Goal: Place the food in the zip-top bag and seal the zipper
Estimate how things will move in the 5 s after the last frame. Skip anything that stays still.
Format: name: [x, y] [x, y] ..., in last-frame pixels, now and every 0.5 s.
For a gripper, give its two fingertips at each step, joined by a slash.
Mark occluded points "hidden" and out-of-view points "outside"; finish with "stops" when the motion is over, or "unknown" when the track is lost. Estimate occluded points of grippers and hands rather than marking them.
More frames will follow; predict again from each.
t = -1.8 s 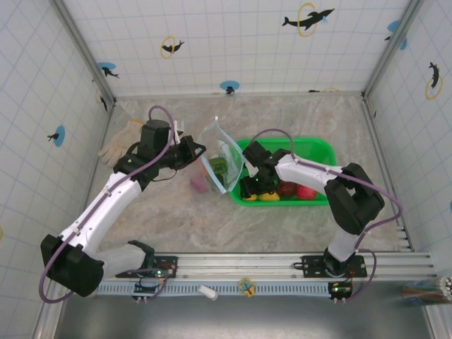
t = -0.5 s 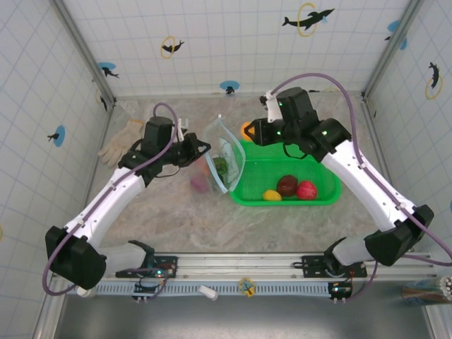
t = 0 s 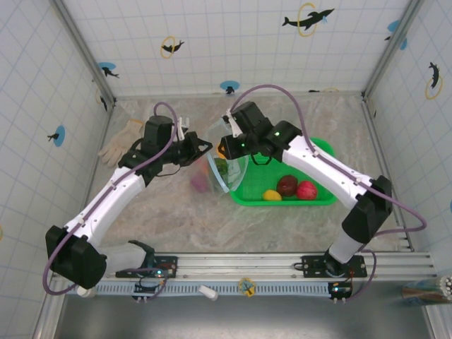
orange fruit: [224, 151] [215, 153] [210, 153] [208, 153] stops
dark maroon fruit: [287, 186] [287, 186] [287, 186] [287, 186] [287, 186] [285, 185] [285, 182] [270, 134] [227, 146] [223, 149] [218, 152]
robot's right gripper: [220, 150]/[231, 146] [210, 151]/[230, 146] [235, 134]/[253, 132] [276, 167]/[295, 169] [278, 176]/[297, 181] [276, 182]/[294, 187] [277, 179]/[293, 183] [265, 134]/[280, 137] [224, 151]/[238, 147] [208, 156]/[224, 151] [208, 154]/[224, 149]

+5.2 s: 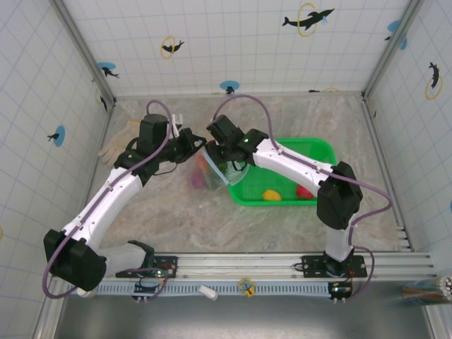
dark maroon fruit: [216, 153] [220, 169] [216, 182] stops
round red fruit: [306, 189] [306, 189] [306, 189] [306, 189] [306, 189] [302, 187] [281, 172] [256, 154] [234, 148] [217, 158] [209, 154]
robot's left gripper: [206, 141]/[206, 141] [210, 139]/[210, 139] [209, 143]/[209, 143] [209, 147]/[209, 147] [209, 149]/[209, 149] [208, 149]/[208, 149] [208, 149]/[208, 149] [209, 149]/[209, 149] [209, 150]/[209, 150] [209, 149]/[209, 149] [206, 144]/[206, 144]
robot's right gripper: [207, 155]/[225, 150] [209, 152]/[228, 147] [229, 125]/[248, 122] [289, 166]/[314, 169] [297, 185]/[320, 193] [296, 182]/[310, 188] [292, 152]/[306, 157] [263, 130]/[276, 132] [224, 152]/[236, 148] [210, 159]/[223, 155] [206, 158]/[224, 153]

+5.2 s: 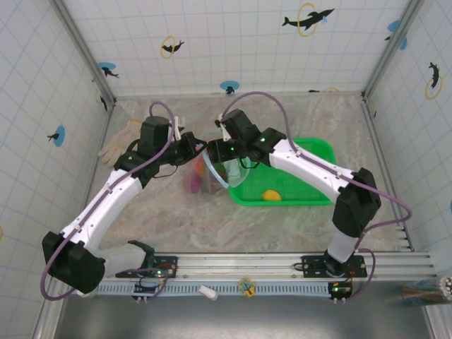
round red fruit: [206, 153] [201, 156] stops
yellow lemon: [271, 196] [271, 196] [271, 196] [272, 196] [272, 196] [276, 187] [270, 159] [245, 146] [223, 158] [216, 163] [209, 167]
robot's right gripper: [207, 153]/[225, 149] [230, 143]/[247, 140] [259, 172]/[283, 174] [261, 191]/[285, 196] [266, 197]/[284, 200] [270, 187]/[285, 190] [270, 150]/[284, 155] [238, 146]/[250, 145] [216, 162]/[228, 158] [210, 169]/[223, 165] [203, 165]/[224, 159]

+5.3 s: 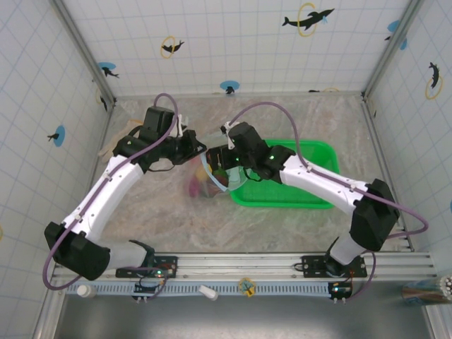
clear zip-top bag: [217, 165] [217, 166] [215, 166] [213, 167] [212, 173] [211, 177] [211, 180] [211, 184] [215, 191] stops
green plastic basket: [285, 174] [285, 174] [285, 174] [285, 173] [284, 166] [282, 154] [281, 142] [280, 132] stops
orange fruit: [212, 157] [212, 158] [211, 158] [211, 160] [213, 164] [214, 166] [215, 168] [216, 170] stops
dark maroon fruit: [217, 185] [215, 185] [215, 185] [214, 186] [212, 190] [212, 193] [213, 197] [214, 200] [219, 206] stops
round red fruit: [198, 158] [198, 157] [198, 157] [197, 158] [198, 160] [199, 163] [201, 165] [203, 168] [205, 169] stops
yellow lemon: [205, 169] [203, 171] [203, 170] [202, 172] [202, 175] [203, 177] [203, 180] [204, 182] stops
green vegetable: [217, 174] [217, 174] [215, 174] [214, 175] [213, 179] [213, 182] [213, 185] [213, 188] [214, 192] stops
robot's left gripper: [205, 148]/[205, 148] [200, 146]/[200, 146] [197, 148]/[197, 148] [195, 149]/[195, 149] [194, 149]/[194, 149] [200, 157]/[200, 157] [204, 159]/[204, 159] [207, 161]/[209, 159] [190, 131]/[197, 129] [191, 148]/[199, 145] [193, 148]/[201, 145]
robot's right gripper: [206, 156]/[230, 149] [239, 146]/[258, 142] [265, 174]/[281, 172] [278, 210]/[289, 209] [277, 205]/[291, 204] [265, 165]/[282, 166] [225, 171]/[236, 166] [225, 156]/[229, 154] [220, 124]/[222, 123] [251, 167]/[260, 164] [244, 181]/[252, 178]

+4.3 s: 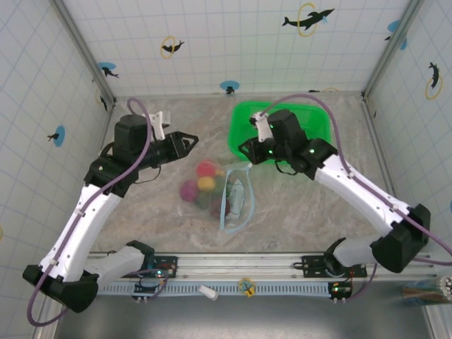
clear zip-top bag: [216, 194] [216, 194] [218, 193] [222, 175] [207, 178] [216, 178] [211, 178] [201, 180] [194, 179] [203, 184] [213, 190]
green plastic basket: [280, 132] [280, 132] [280, 132] [284, 132] [274, 138] [267, 142] [267, 138] [269, 132] [270, 128] stops
orange fruit: [218, 171] [218, 171] [219, 170] hidden [231, 167] hidden hidden hidden [189, 155] [186, 167] [184, 179]
dark maroon fruit: [220, 208] [220, 208] [222, 208] [224, 204] [207, 208] [220, 207] [217, 205] [208, 203] [203, 199] [217, 200] [231, 201]
round red fruit: [206, 169] [206, 169] [207, 169] [224, 161] [213, 166] [218, 171] [208, 171] [193, 169] [179, 168] [183, 183] [188, 197]
yellow lemon: [206, 184] [206, 184] [207, 184] [218, 175] [205, 180] [210, 185] [203, 186] [191, 187] [182, 187] [196, 197] [210, 208]
purple onion: [189, 191] [189, 191] [191, 191] [215, 191] [203, 194] [209, 199] hidden hidden hidden hidden [200, 209]
green vegetable: [215, 194] [215, 194] [215, 193] [228, 185] [219, 186] [223, 185] [217, 183] [207, 181] [198, 177] [203, 183] [208, 189]
robot's left gripper: [189, 142]/[197, 139] [193, 148]/[201, 145] [193, 147]/[200, 144] [176, 130]/[184, 128] [176, 126]/[186, 127] [183, 137]/[191, 140] [182, 142]/[190, 144] [180, 142]/[188, 143] [179, 139]/[188, 141] [185, 135]/[193, 141] [194, 142]/[200, 151]
robot's right gripper: [239, 148]/[244, 146] [249, 185]/[260, 181] [246, 173]/[246, 173] [232, 145]/[232, 145] [216, 147]/[216, 147] [218, 143]/[219, 143] [224, 139]/[224, 139] [206, 153]/[206, 152] [195, 150]/[195, 150] [200, 148]/[200, 148] [209, 161]/[209, 161]

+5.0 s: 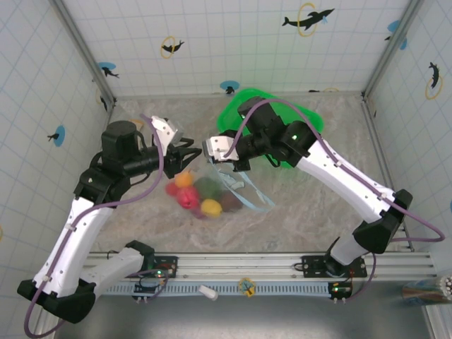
clear zip-top bag: [213, 190] [222, 183] [219, 189] [220, 182] [221, 184] [218, 184] [219, 185] stops
orange fruit: [184, 179] [190, 191] [186, 190] [189, 186] [189, 191] [184, 195] [187, 193] [187, 193] [188, 192] [188, 191] [191, 187]
dark maroon fruit: [231, 201] [239, 181] [237, 194] [239, 180] [239, 189] [230, 184] [233, 186] [234, 187] [234, 187] [236, 188] [238, 191]
round red fruit: [188, 197] [206, 202] [198, 205] [203, 198] [203, 205] [201, 206] [202, 204] stops
yellow lemon: [210, 208] [230, 196] [223, 206] [228, 195] [227, 202] [223, 198] [224, 200] stops
purple onion: [200, 209] [218, 203] [212, 212] [217, 201] [218, 208] stops
small red-orange vegetable: [173, 189] [189, 205] [179, 203] [185, 200] [184, 206] [183, 210] [183, 207] [184, 206] [184, 206] [184, 203] [184, 199]
robot's left gripper: [194, 143]/[200, 151] [206, 155]/[208, 161] [207, 159]/[208, 160] [210, 158]/[211, 160] [210, 158]/[210, 158] [209, 161]/[209, 161] [212, 162]/[212, 162] stops
robot's right gripper: [209, 161]/[209, 161] [211, 163]/[211, 162] [215, 160]/[214, 159] [213, 159]/[213, 159] [215, 163]/[216, 155] [240, 162]/[243, 149] [219, 163]/[220, 153] [213, 160]/[213, 154] [212, 162]/[212, 159] stops

